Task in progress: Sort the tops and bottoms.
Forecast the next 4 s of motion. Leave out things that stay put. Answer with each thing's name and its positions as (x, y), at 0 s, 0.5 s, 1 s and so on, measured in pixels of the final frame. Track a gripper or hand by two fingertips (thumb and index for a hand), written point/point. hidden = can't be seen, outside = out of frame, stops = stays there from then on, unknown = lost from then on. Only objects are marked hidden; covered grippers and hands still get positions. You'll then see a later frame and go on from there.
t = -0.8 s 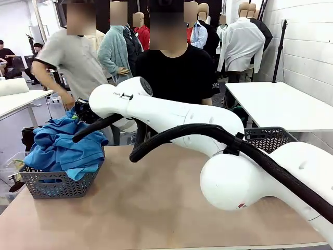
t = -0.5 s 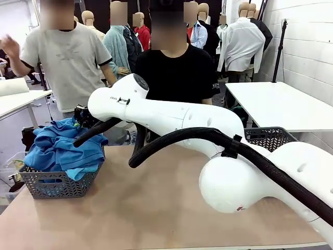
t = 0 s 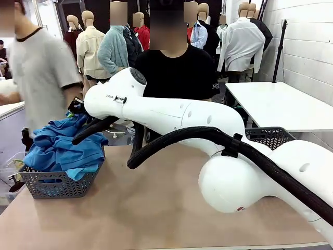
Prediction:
hand of person in black sweatshirt on the left: outside outside (121, 112)/(118, 115) outside (17, 136)/(10, 140) outside outside outside outside
hand of person in black sweatshirt on the right: outside outside (120, 119)/(123, 122) (89, 127)/(92, 131) (66, 145)/(69, 151) (1, 184)/(4, 190) outside outside outside
robot's left gripper: outside outside outside outside outside outside (3, 111)/outside (48, 120)/(29, 115) (50, 120)/(31, 114)
robot's right gripper: (81, 124)/(69, 116) (100, 111)/(79, 102) (123, 89)/(99, 85) (155, 81)/(132, 84) (151, 77)/(127, 78) (158, 74)/(135, 78) (212, 50)/(189, 59) (229, 65)/(205, 70) (229, 65)/(205, 70)

